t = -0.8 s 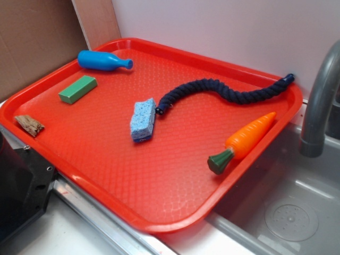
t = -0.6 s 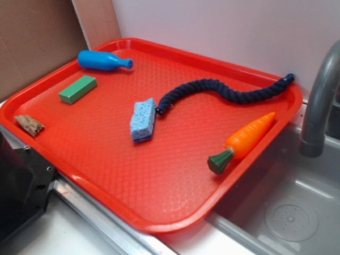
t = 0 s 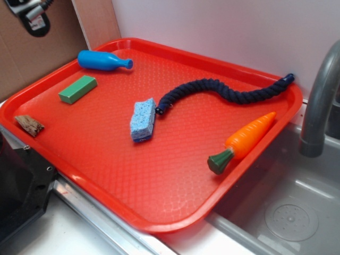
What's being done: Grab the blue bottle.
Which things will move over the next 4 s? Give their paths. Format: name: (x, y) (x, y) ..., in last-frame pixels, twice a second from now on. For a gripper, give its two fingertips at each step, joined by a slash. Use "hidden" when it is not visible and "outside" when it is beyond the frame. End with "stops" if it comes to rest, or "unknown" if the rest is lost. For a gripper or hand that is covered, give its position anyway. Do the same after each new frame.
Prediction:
blue bottle: (104, 61) (104, 60) (105, 59) (106, 58) (109, 62) (108, 63) (96, 70) hidden hidden
green block: (78, 89) (78, 89) (78, 89) (78, 89) (78, 89) (78, 89) (71, 97) (64, 104) (60, 107)
robot's right gripper: (26, 18)/(42, 31) (57, 33)/(61, 49) (87, 44)/(91, 60) (104, 45)/(105, 62) (113, 63)/(112, 80) (111, 68)/(111, 82) (102, 66)/(105, 79) (70, 22)/(81, 31) outside

